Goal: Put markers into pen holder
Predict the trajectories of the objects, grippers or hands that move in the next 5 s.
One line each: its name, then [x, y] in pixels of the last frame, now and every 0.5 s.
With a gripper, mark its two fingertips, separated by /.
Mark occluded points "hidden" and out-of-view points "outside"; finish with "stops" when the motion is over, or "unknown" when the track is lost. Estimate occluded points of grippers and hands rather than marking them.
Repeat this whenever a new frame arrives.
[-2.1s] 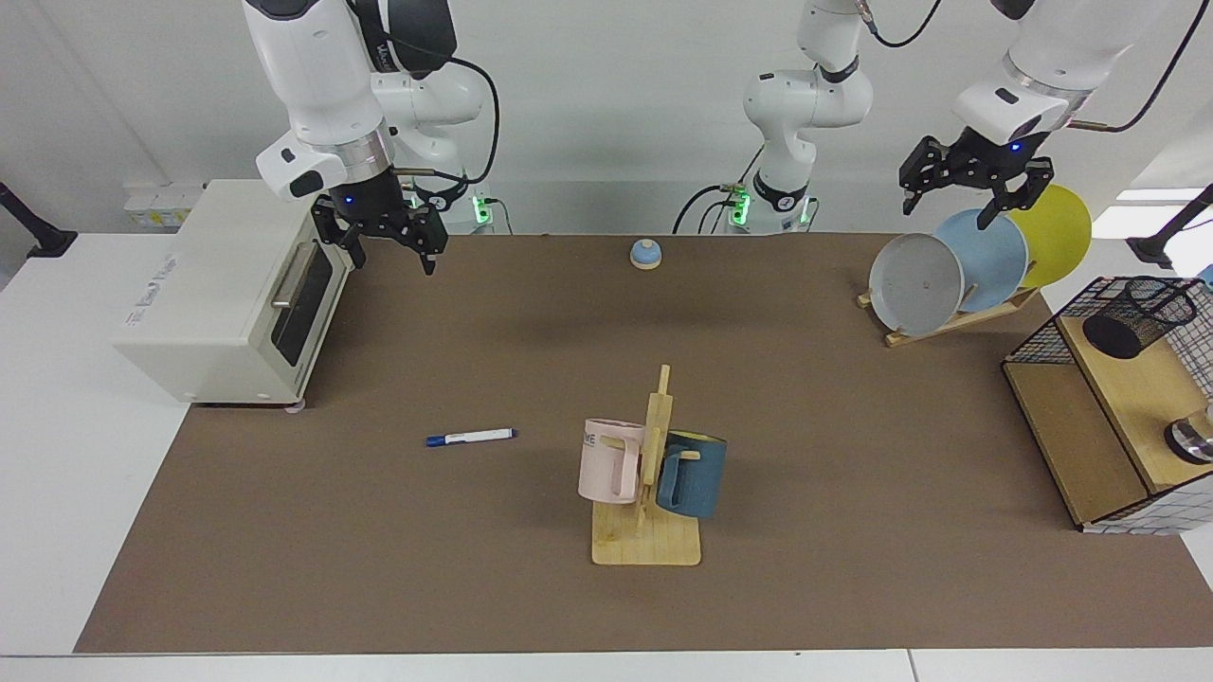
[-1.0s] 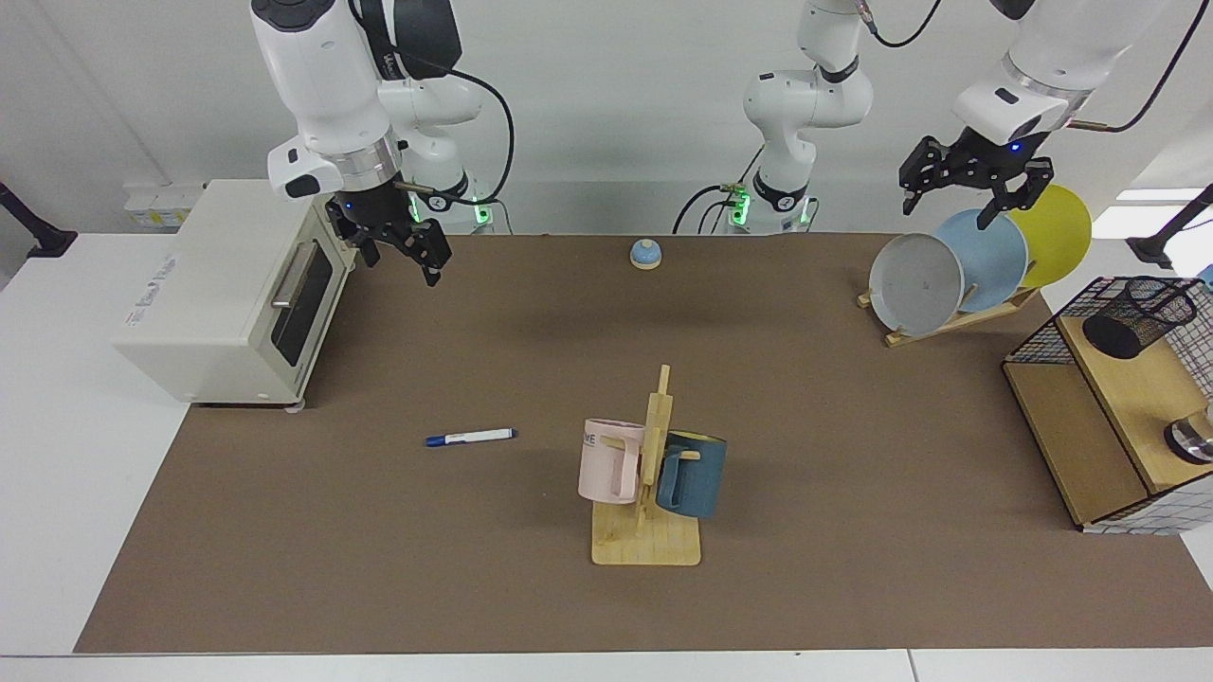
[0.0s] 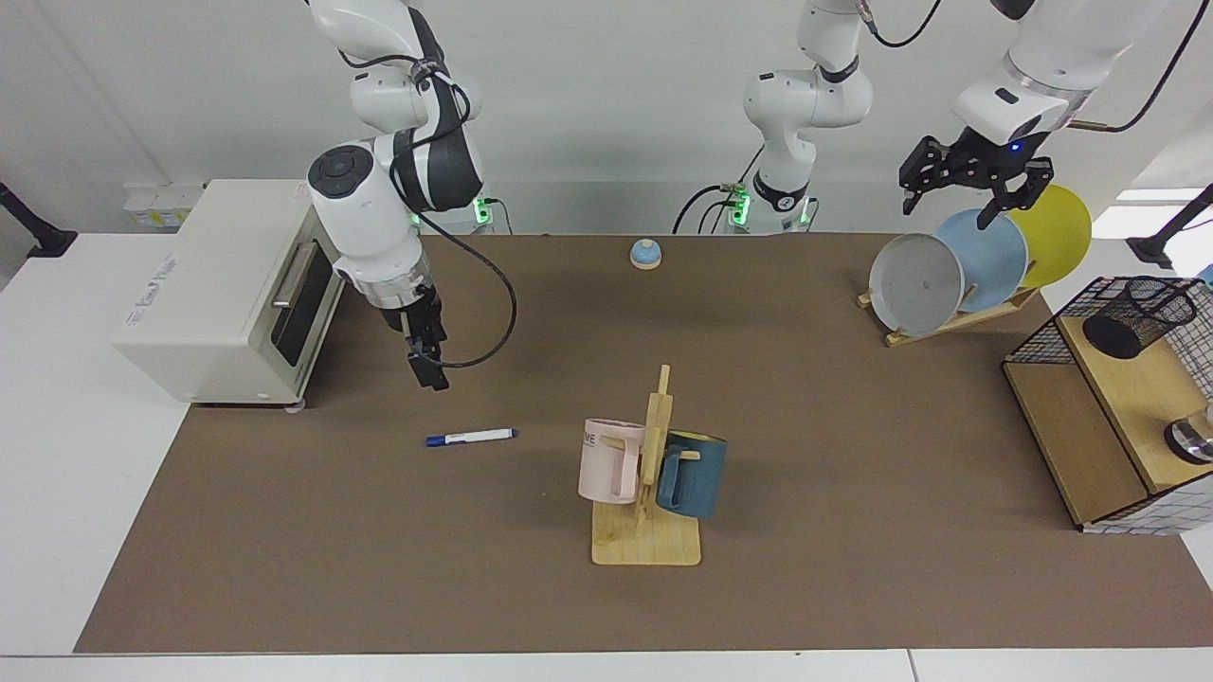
white marker with blue cap: [470, 438] [470, 438] [470, 438] [470, 438] [470, 438] [469, 439] [462, 408] [451, 355] [452, 263] [559, 218] [629, 218]
robot's left gripper: [909, 211]/[978, 224] [911, 211]/[981, 224] [913, 211]/[983, 224] [914, 211]/[983, 224] [914, 211]/[983, 224] [914, 211]/[983, 224] [914, 211]/[983, 224] [914, 211]/[983, 223] [909, 209]/[978, 222] [864, 201]/[930, 225] [840, 193]/[881, 238]
robot's right gripper: [442, 344]/[444, 388] [457, 371]/[457, 415] [464, 398]/[462, 443] [465, 414]/[464, 459] [467, 427]/[466, 460] [464, 442]/[463, 450] [465, 437]/[465, 445] [444, 353]/[444, 362] [442, 264]/[442, 272] [551, 221]/[552, 229] [622, 222]/[623, 229]

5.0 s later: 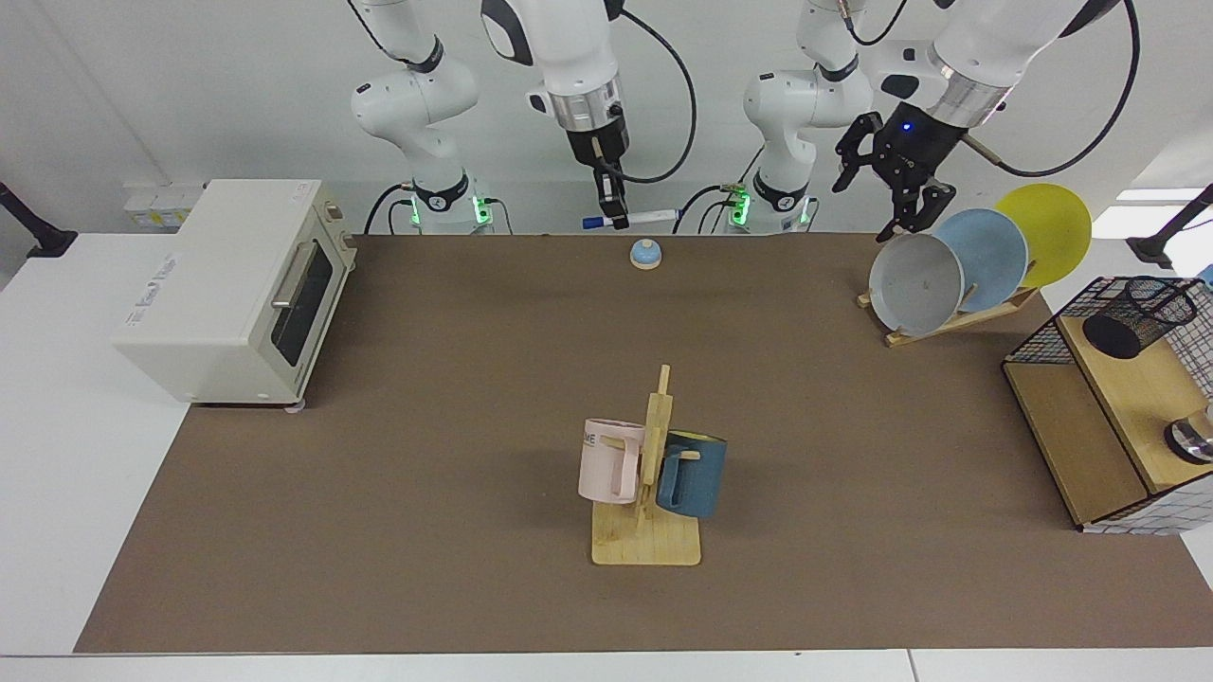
white marker with blue cap: [629, 218] [675, 236] [688, 237] [688, 240] [688, 241] [688, 239] [690, 240] [690, 242] [690, 248] [713, 253] [780, 249]
robot's left gripper: [840, 193]/[881, 238] [758, 201]/[780, 243] [730, 219]/[749, 258] [703, 233]/[717, 263] [704, 236]/[715, 260] [704, 237]/[715, 259] [707, 239]/[717, 259] [710, 245]/[715, 255] [711, 244]/[715, 254] [734, 247]/[740, 256] [793, 238]/[801, 245]
robot's right gripper: [622, 222]/[623, 229] [670, 242]/[671, 249] [680, 239]/[681, 247] [681, 242]/[682, 250] [679, 244]/[680, 251] [681, 242]/[681, 250] [683, 245]/[684, 253] [682, 249]/[683, 257] [683, 249]/[684, 257] [625, 226]/[641, 264] [499, 201]/[543, 226]

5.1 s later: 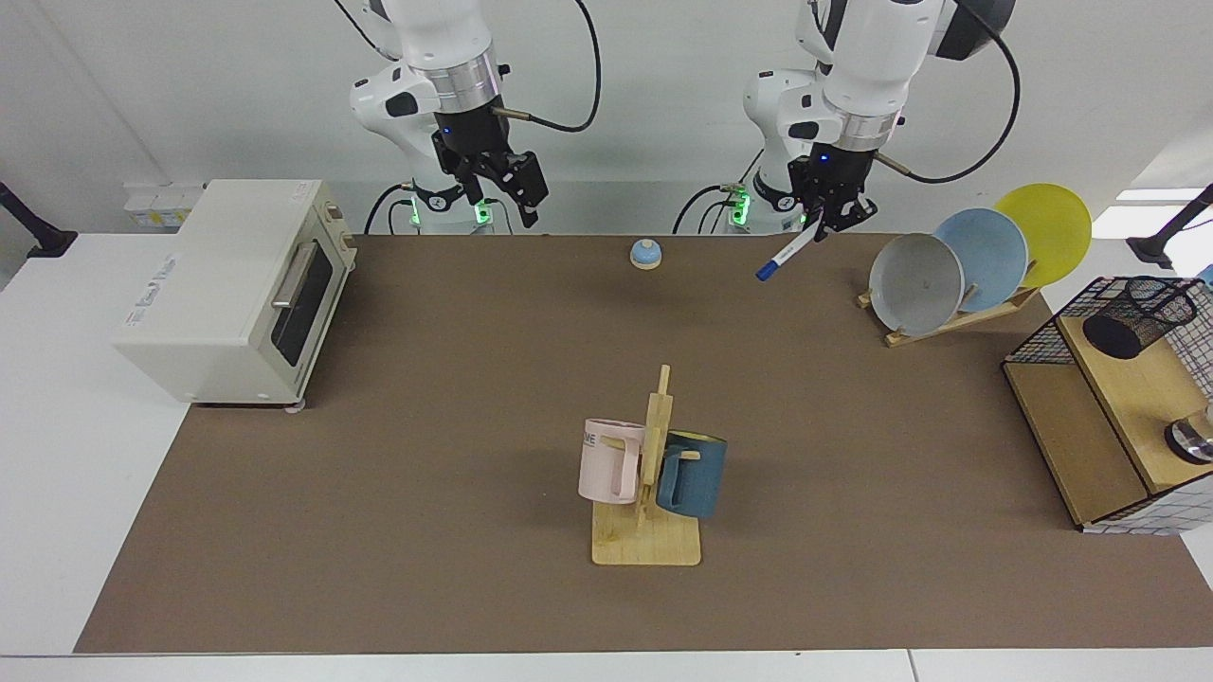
white marker with blue cap: [790, 248] [883, 234] [997, 224] [1166, 216] [1188, 231] [1207, 252] [1209, 290] [1204, 308] [1185, 323] [1178, 327] [1174, 327]
robot's left gripper: [802, 234]/[811, 241] [900, 212]/[913, 217] [1038, 190]/[1052, 195] [1198, 181]/outside outside outside outside outside outside outside outside
robot's right gripper: [488, 204]/[536, 226] [404, 217]/[468, 221] [375, 224]/[442, 225] [376, 229]/[443, 229] [376, 235]/[444, 235] [365, 235]/[433, 237] stops

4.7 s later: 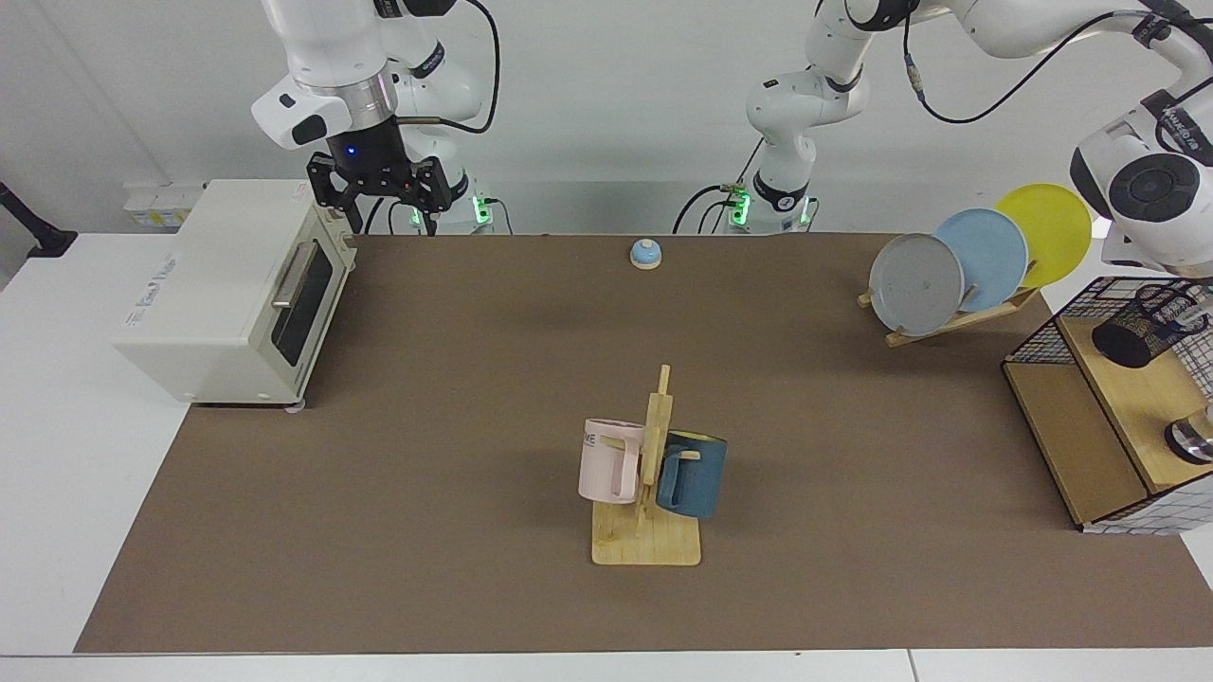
robot's left gripper: outside [1210, 291]/outside [1196, 290]/[1206, 299] [1188, 279]/outside [1208, 253]/outside [1154, 221]/outside [1025, 215]/[1102, 238] [914, 217]/[985, 232] [889, 213]/[956, 223] [895, 211]/[964, 222] [906, 213]/[976, 223]

